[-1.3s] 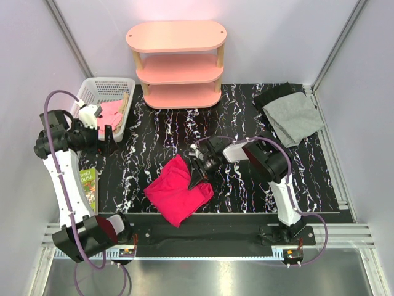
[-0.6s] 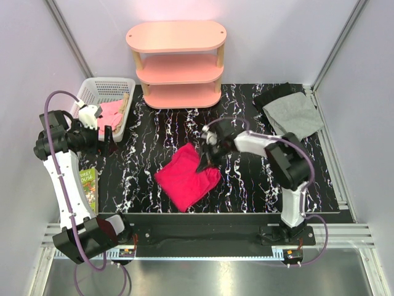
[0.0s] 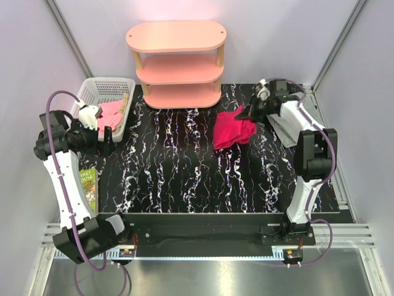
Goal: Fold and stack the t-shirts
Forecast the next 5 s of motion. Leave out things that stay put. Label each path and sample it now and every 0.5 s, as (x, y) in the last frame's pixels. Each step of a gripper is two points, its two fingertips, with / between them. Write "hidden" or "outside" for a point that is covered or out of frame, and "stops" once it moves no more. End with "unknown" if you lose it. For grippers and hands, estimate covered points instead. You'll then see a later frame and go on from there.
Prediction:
red t-shirt: (233, 129) (255, 76) (283, 101) (285, 106) (285, 111) (286, 112) (287, 113) stops
robot's left gripper: (96, 144)/(116, 149) (96, 145)/(115, 150) (96, 145)/(115, 150) (96, 145)/(115, 150) (95, 144)/(115, 149) (95, 144)/(114, 149) (93, 145)/(113, 150) (92, 145)/(112, 150) (92, 146)/(112, 151) (96, 154)/(117, 158) (97, 146)/(118, 149)
robot's right gripper: (236, 119)/(236, 120) (263, 68)/(263, 69) (285, 86)/(285, 87) (288, 92)/(293, 99) (293, 105)/(306, 120) (288, 67)/(298, 85) (278, 100)/(286, 117) (279, 104)/(288, 121) (282, 77)/(288, 94) (273, 91)/(279, 107) (213, 95)/(230, 97)

